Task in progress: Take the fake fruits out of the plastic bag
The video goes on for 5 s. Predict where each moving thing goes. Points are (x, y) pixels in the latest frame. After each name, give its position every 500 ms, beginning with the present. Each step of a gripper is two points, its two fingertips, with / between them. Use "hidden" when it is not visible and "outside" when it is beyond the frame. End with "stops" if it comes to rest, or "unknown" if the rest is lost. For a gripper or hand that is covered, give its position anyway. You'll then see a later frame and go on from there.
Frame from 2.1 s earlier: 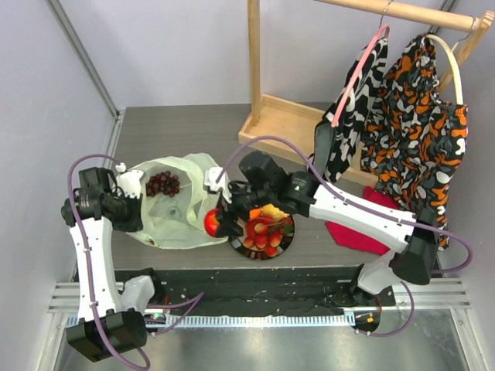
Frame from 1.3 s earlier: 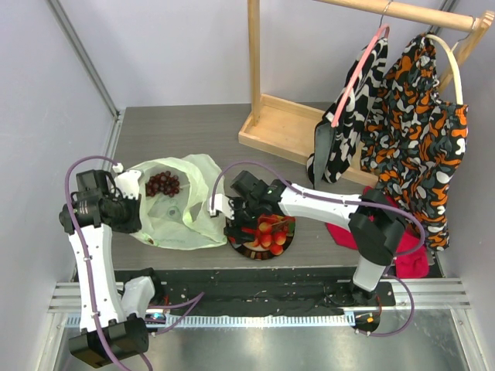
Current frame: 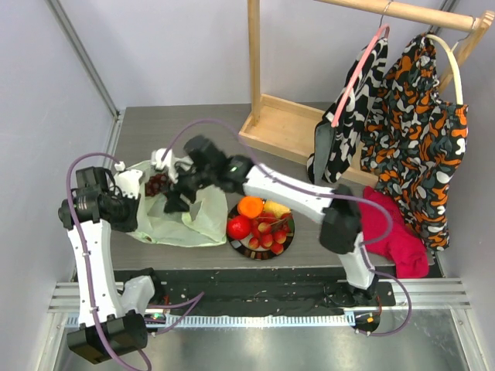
pale green plastic bag: (179, 204) (168, 204) (174, 198) (186, 197) (185, 198) (188, 206) (190, 197) (187, 176) (177, 172) stops
dark red grape bunch: (162, 184) (159, 188) (166, 188) (170, 188) (172, 189) (177, 195) (184, 179) (211, 138) (262, 170) (264, 172) (265, 176)
robot's left gripper: (136, 225)/(137, 225) (105, 235)/(105, 235) (121, 225)/(122, 225) (139, 220)/(139, 220) (142, 222)/(143, 222) (142, 223)/(143, 223) (143, 193)/(143, 193) (135, 172)/(135, 172) (127, 177)/(127, 176) (129, 181)/(129, 181) (129, 183)/(129, 183)
robot's right gripper: (165, 211)/(166, 196) (176, 221)/(183, 208) (186, 193)/(197, 174) (168, 199)/(179, 177) (172, 184)/(175, 177) (178, 187)/(178, 185) (168, 173)/(168, 172) (202, 97)/(203, 96) (257, 145)/(257, 144) (264, 158)/(264, 157) (259, 161)/(260, 160)

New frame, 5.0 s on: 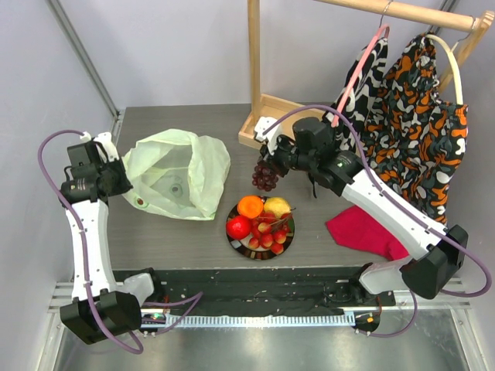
dark red grape bunch: (265, 175) (260, 187) (255, 207) (255, 212) (254, 219) (249, 241) (246, 243) (243, 244) stops
robot's left gripper: (129, 183)/(129, 183) (128, 184)/(129, 184) (129, 185)/(130, 185) (130, 189)/(131, 189) (132, 190)/(132, 190) (132, 191)/(133, 191) (130, 192)/(138, 190) (124, 192)/(144, 188) stops
robot's right gripper: (259, 161)/(260, 160) (255, 173)/(255, 172) (253, 192)/(253, 191) (251, 207)/(251, 206) (253, 217)/(254, 211) (254, 226)/(257, 216) (253, 230)/(256, 215) (252, 231)/(254, 212) (246, 237)/(246, 218) (247, 237)/(246, 221) (248, 230)/(248, 229)

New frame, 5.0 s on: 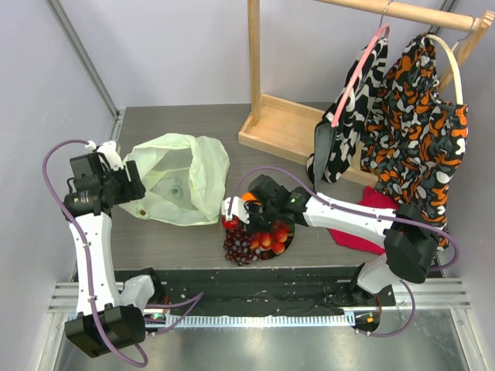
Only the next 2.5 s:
dark red grape bunch: (241, 245) (244, 241) (247, 236) stops
robot's left gripper: (124, 192)/(144, 188) (124, 191)/(144, 187) (125, 190)/(145, 186) (125, 190)/(145, 186) (125, 190)/(146, 186) (113, 181)/(144, 177)
robot's right gripper: (248, 230)/(248, 229) (248, 219)/(248, 219) (258, 206)/(258, 206) (258, 208)/(259, 195) (250, 207)/(256, 179) (261, 191)/(277, 166)

